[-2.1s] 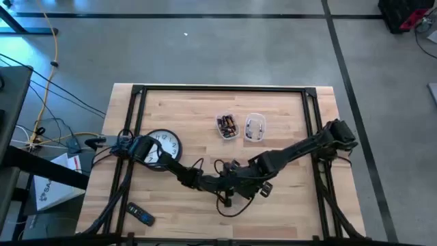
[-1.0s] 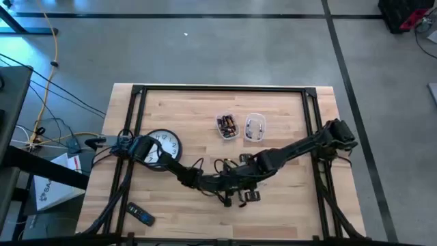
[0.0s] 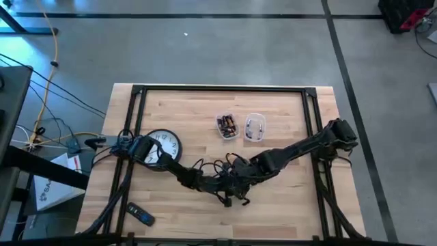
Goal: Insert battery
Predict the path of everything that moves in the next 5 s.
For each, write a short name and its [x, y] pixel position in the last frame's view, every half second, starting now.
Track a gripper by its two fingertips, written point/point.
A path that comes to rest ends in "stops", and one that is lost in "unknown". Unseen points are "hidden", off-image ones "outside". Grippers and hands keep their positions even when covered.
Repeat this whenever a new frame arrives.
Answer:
right gripper: [244, 178]/[236, 186] [236, 178]/[244, 187] [235, 178]/[244, 187] [235, 178]/[244, 186] [236, 179]/[242, 185] [238, 179]/[240, 185] [240, 179]/[238, 185] [244, 177]/[236, 184] [243, 175]/[239, 184] [236, 175]/[244, 185] [236, 177]/[243, 184]

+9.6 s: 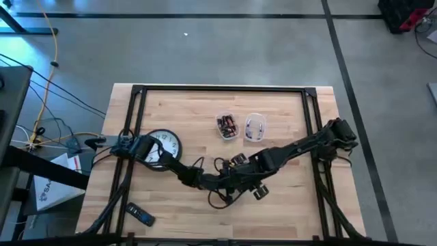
black flashlight: [240, 182] [240, 182] [240, 182] [241, 181] [242, 178] [242, 180] [244, 180] [252, 180] [256, 180] [252, 180] [253, 181]
left gripper: [244, 178]/[243, 184] [244, 178]/[243, 184] [244, 178]/[243, 184] [243, 179]/[242, 184] [244, 176]/[244, 181] [243, 176]/[244, 184] [242, 175]/[243, 184] [241, 173]/[242, 182] [243, 174]/[244, 183] [249, 176]/[250, 185] [256, 175]/[255, 182]
right gripper: [236, 176]/[244, 186] [238, 177]/[242, 185] [242, 176]/[241, 185] [253, 178]/[246, 191] [253, 180]/[248, 194] [247, 176]/[244, 189] [246, 177]/[245, 185] [253, 176]/[253, 183] stops

